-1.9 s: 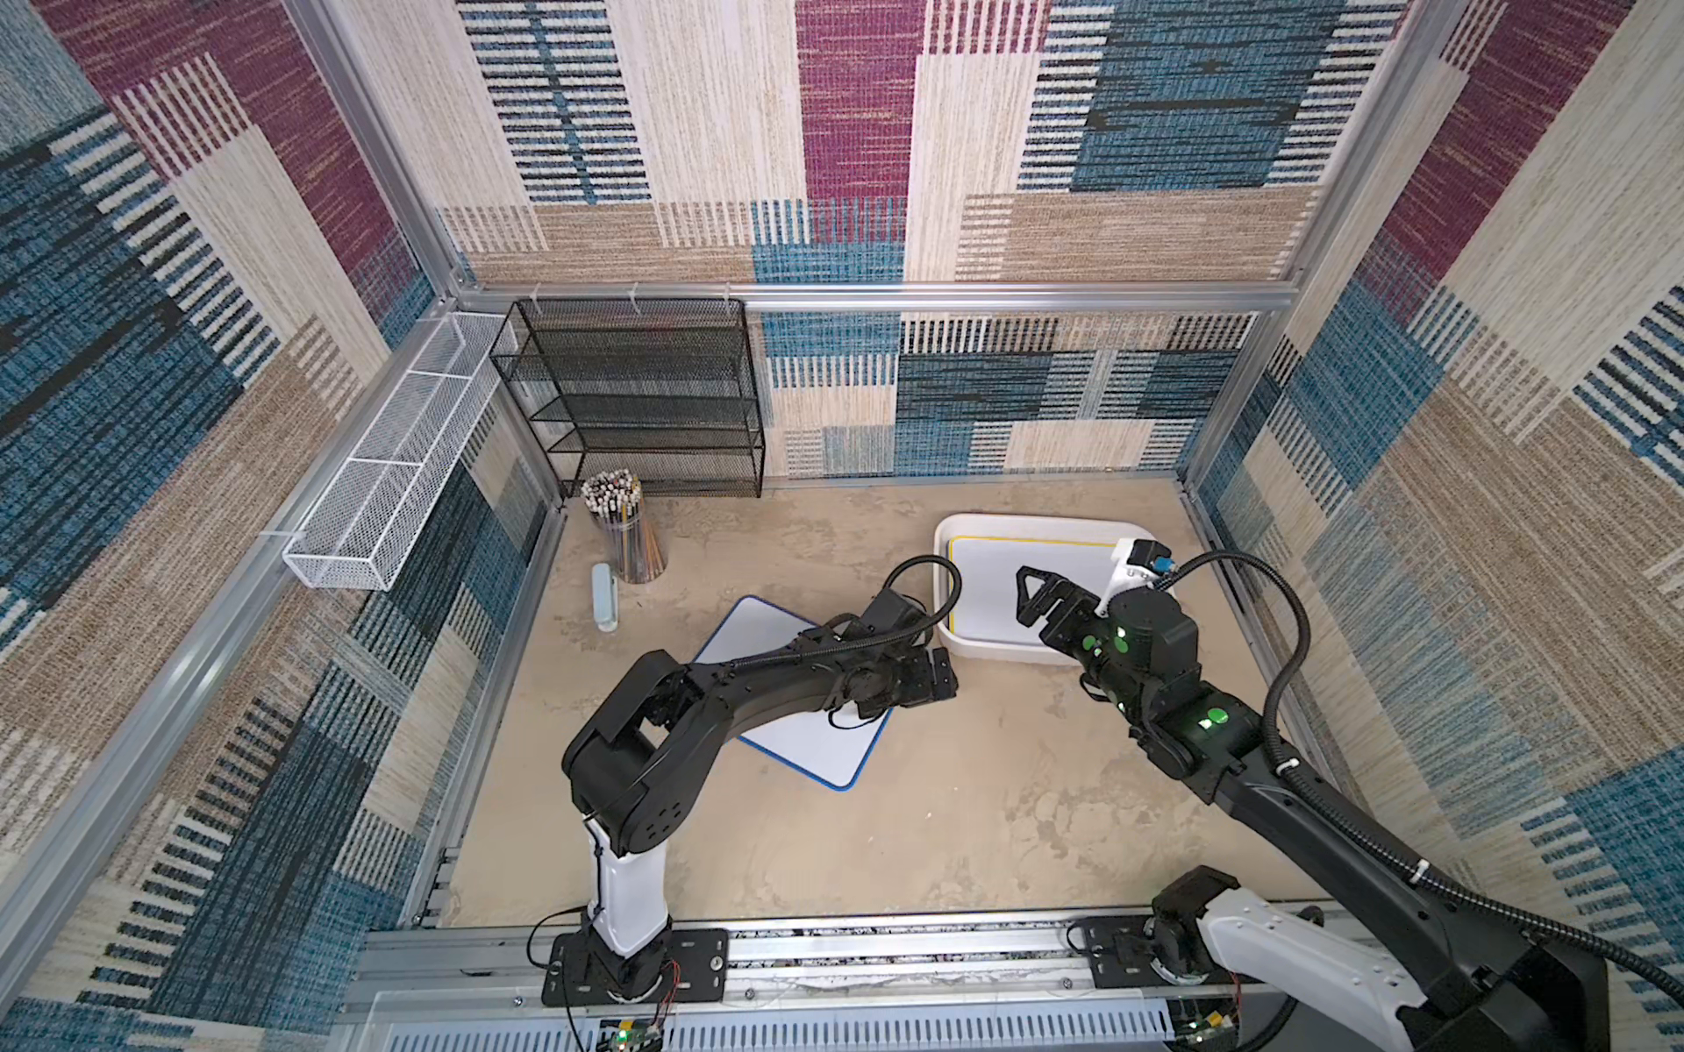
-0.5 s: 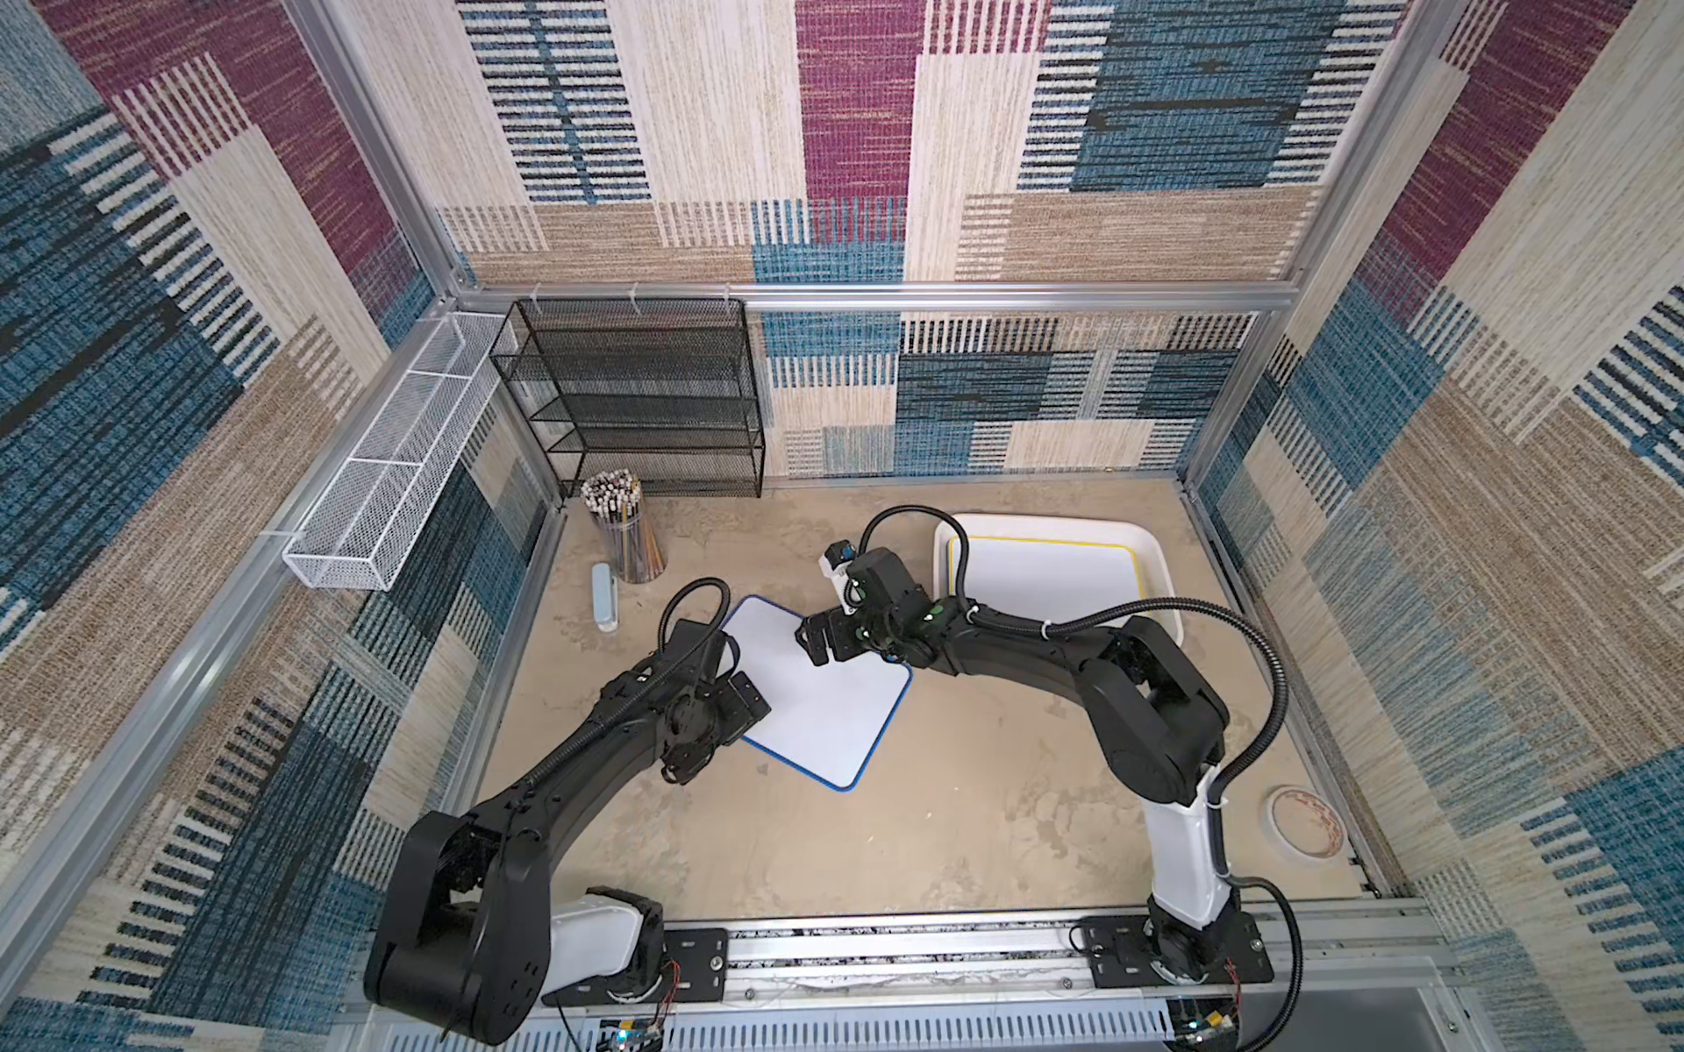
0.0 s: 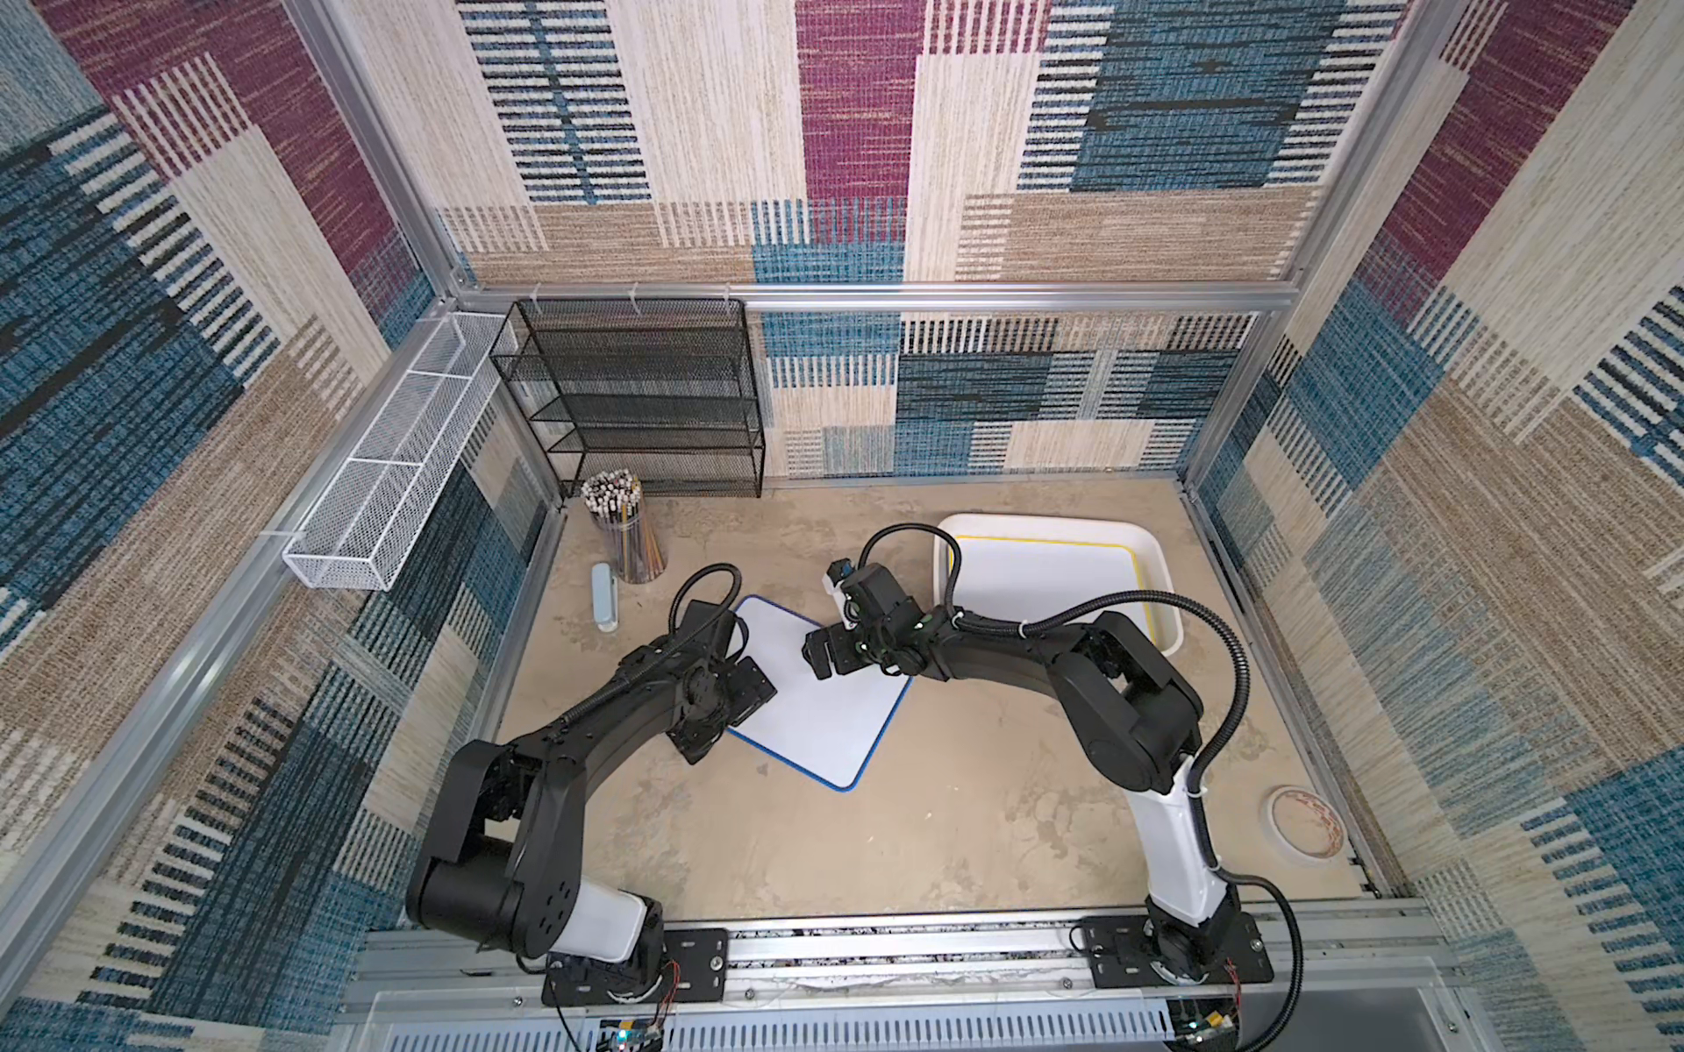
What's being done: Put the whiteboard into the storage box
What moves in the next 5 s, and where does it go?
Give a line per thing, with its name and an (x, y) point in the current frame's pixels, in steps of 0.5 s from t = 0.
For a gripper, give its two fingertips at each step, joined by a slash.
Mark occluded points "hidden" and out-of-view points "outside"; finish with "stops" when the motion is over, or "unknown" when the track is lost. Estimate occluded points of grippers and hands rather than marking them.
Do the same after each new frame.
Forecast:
blue-framed whiteboard: (797, 689) (800, 689) (798, 713) (797, 718) (802, 718) (801, 724) (799, 733) (797, 739) (797, 741) (811, 718) (818, 713)
robot's left gripper: (711, 738)/(762, 694) (718, 717)/(770, 676) (719, 692)/(774, 659) (719, 699)/(777, 672) (730, 716)/(790, 692) (731, 720)/(793, 700) (732, 721)/(794, 700) (733, 721)/(794, 700) (733, 720)/(794, 699) (761, 678)/(814, 652) (772, 663)/(821, 637)
robot's right gripper: (804, 651)/(856, 633) (821, 667)/(875, 650) (818, 736)/(877, 721) (834, 717)/(895, 721) (816, 704)/(878, 709) (812, 720)/(874, 720) (829, 704)/(876, 731) (844, 697)/(875, 744) stops

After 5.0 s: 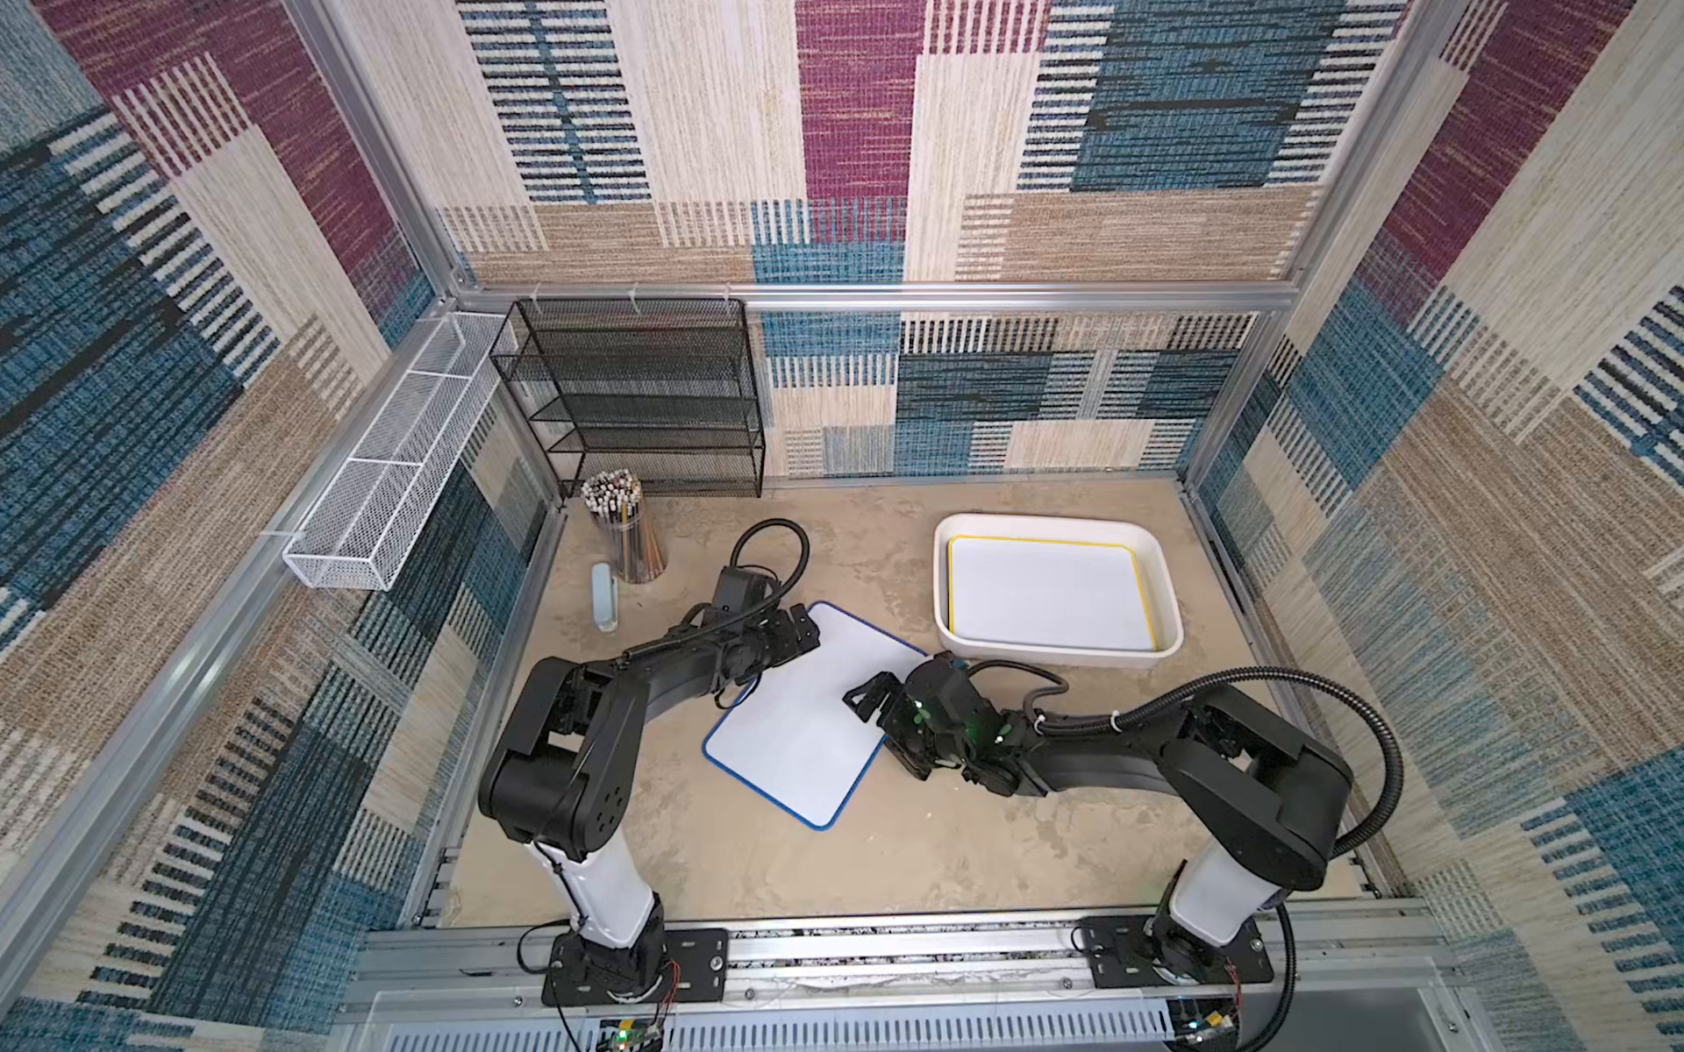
blue-framed whiteboard: (818, 713) (839, 705) (867, 724) (874, 729) (877, 731) (879, 729) (881, 723) (879, 730) (876, 742) (886, 754) (890, 756)
robot's left gripper: (772, 663)/(821, 637) (771, 689)/(822, 662) (795, 705)/(843, 674) (798, 711)/(847, 680) (800, 715)/(856, 691) (806, 715)/(861, 692) (808, 712)/(862, 689) (807, 699)/(861, 677) (835, 687)/(885, 668) (846, 696)/(894, 676) (848, 702)/(896, 679)
robot's right gripper: (848, 696)/(887, 739) (868, 660)/(916, 698) (888, 684)/(947, 709) (911, 712)/(974, 732) (914, 714)/(979, 729) (884, 718)/(949, 724) (894, 695)/(947, 718) (908, 680)/(944, 720) (900, 705)/(920, 758) (903, 708)/(924, 756) (913, 724)/(927, 757)

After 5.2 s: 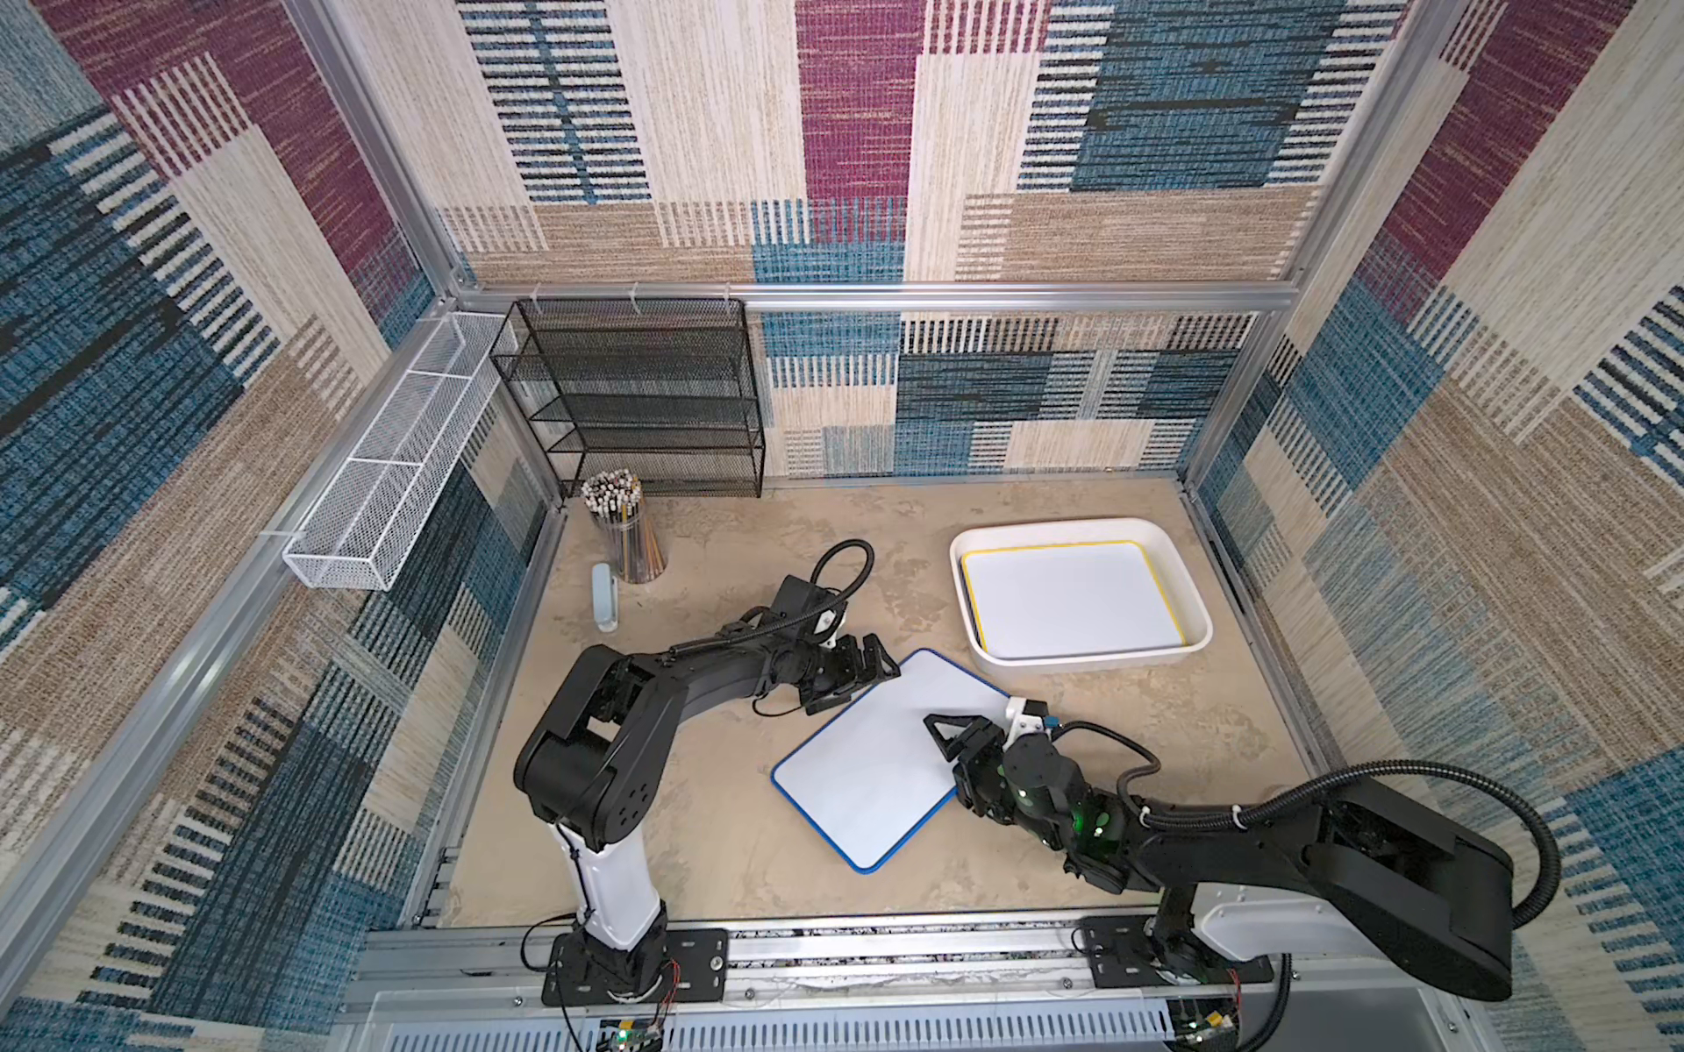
blue-framed whiteboard: (892, 757) (902, 752) (897, 747) (893, 749) (898, 745) (904, 740) (897, 733) (903, 727) (932, 699) (998, 652) (1066, 616)
robot's left gripper: (848, 704)/(895, 680) (848, 709)/(896, 684) (840, 707)/(888, 681) (819, 711)/(866, 679) (815, 712)/(862, 678) (815, 713)/(861, 679) (811, 711)/(857, 676) (803, 711)/(848, 674) (774, 709)/(819, 669) stops
robot's right gripper: (926, 720)/(935, 748) (941, 729)/(947, 745) (940, 732)/(945, 742) (933, 728)/(937, 737) (928, 728)/(936, 744) (941, 734)/(945, 744) (932, 726)/(937, 735) (929, 720)/(935, 727) (962, 704)/(967, 710) (1020, 662)/(1025, 672) (1080, 620)/(1086, 633)

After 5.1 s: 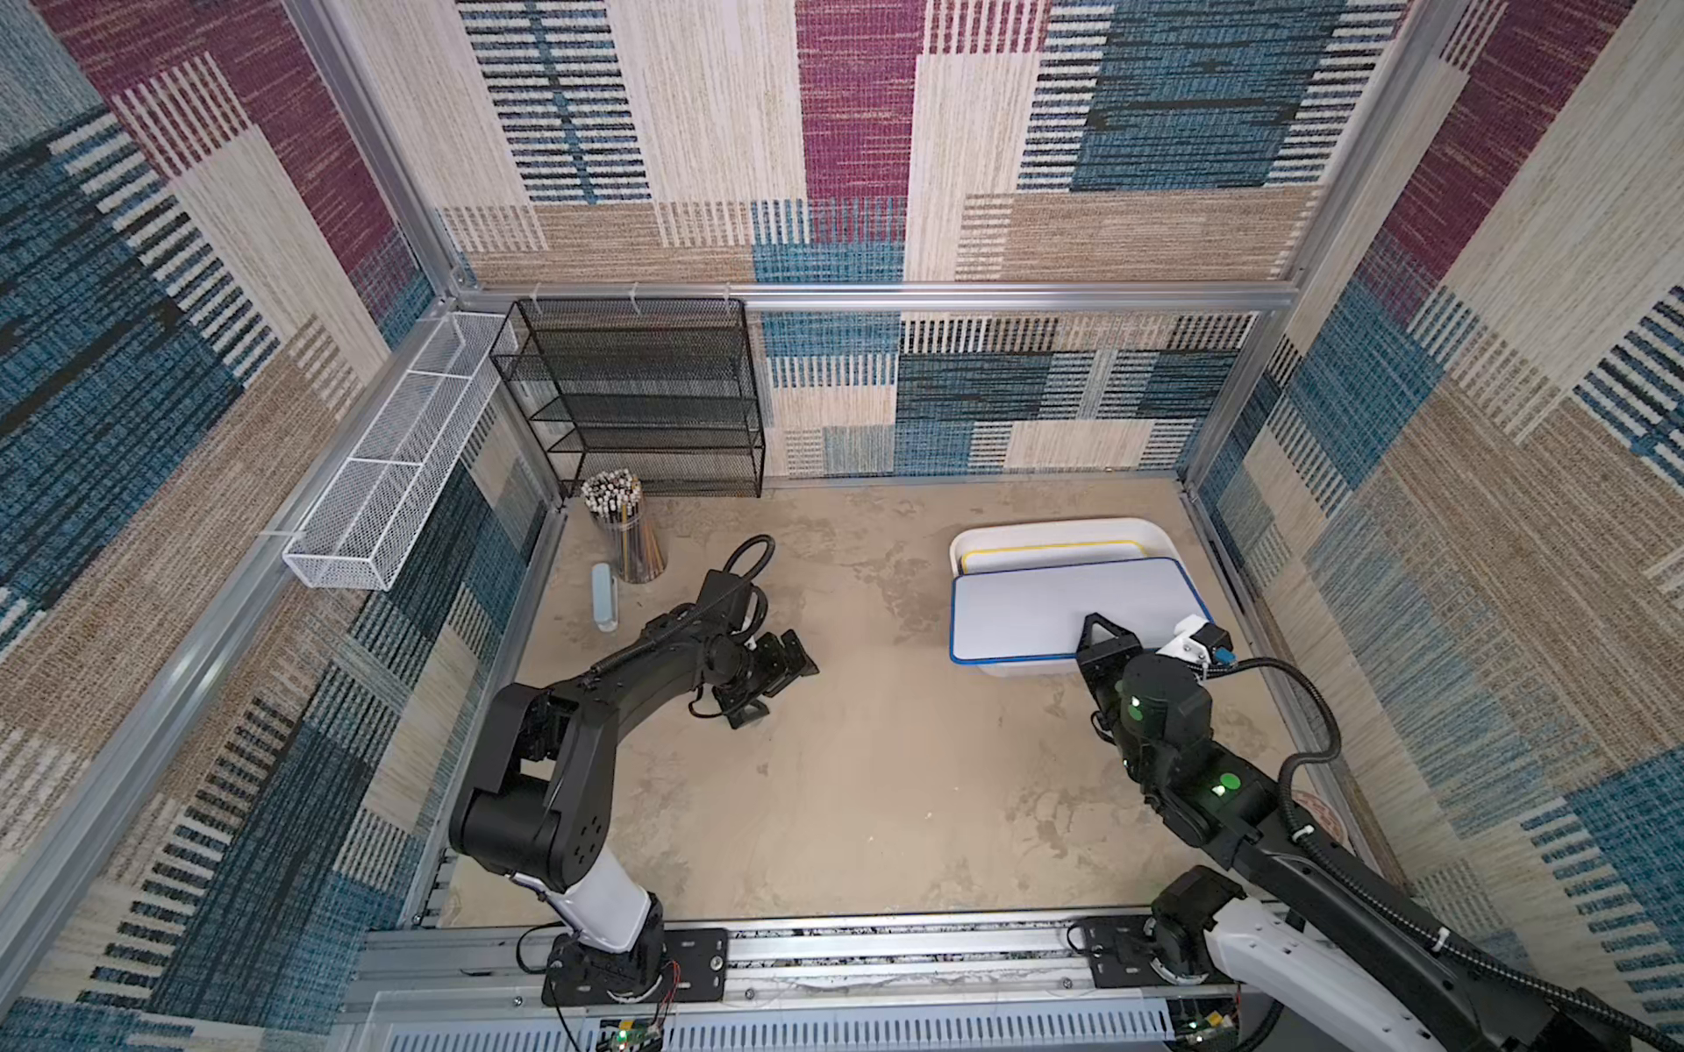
robot's left gripper: (769, 707)/(816, 669) (772, 708)/(818, 670) (772, 710)/(818, 672) (776, 702)/(822, 664) (776, 664)/(826, 635) (795, 655)/(850, 640) (793, 658)/(849, 643) (791, 662)/(848, 647) (789, 663)/(846, 647) (778, 655)/(834, 638) (755, 647)/(812, 627)
robot's right gripper: (1090, 616)/(1095, 629) (1109, 591)/(1115, 606) (1107, 581)/(1113, 596) (1102, 586)/(1108, 602) (1099, 587)/(1107, 609) (1084, 577)/(1097, 617) (1076, 569)/(1095, 623) (1090, 585)/(1117, 641) (1085, 590)/(1121, 638) (985, 585)/(1032, 607) (891, 593)/(940, 603)

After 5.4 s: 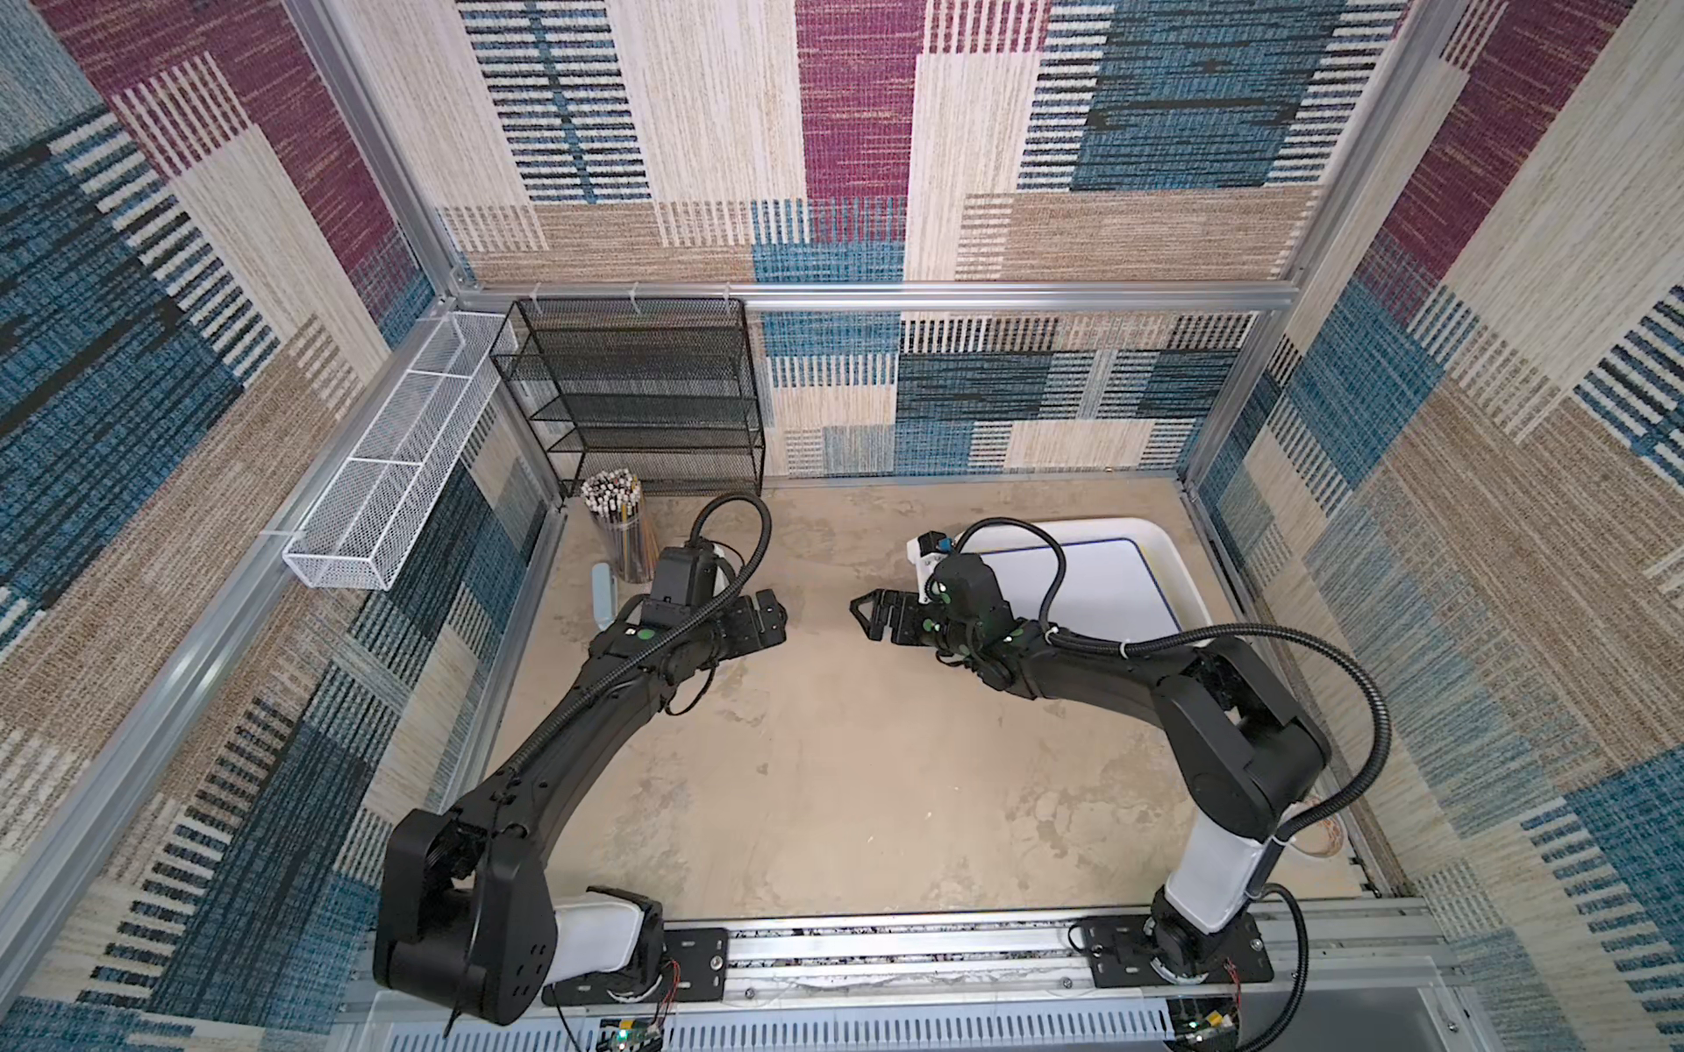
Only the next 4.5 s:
robot's left gripper: (723, 632)/(783, 613) (683, 622)/(749, 607) (587, 646)/(657, 620) (592, 655)/(659, 636) (633, 641)/(696, 635) stops
robot's right gripper: (852, 605)/(900, 609) (964, 594)/(1029, 586) (1108, 616)/(1183, 631) (1121, 630)/(1194, 651) (1111, 614)/(1183, 630) (1096, 609)/(1166, 617) stops

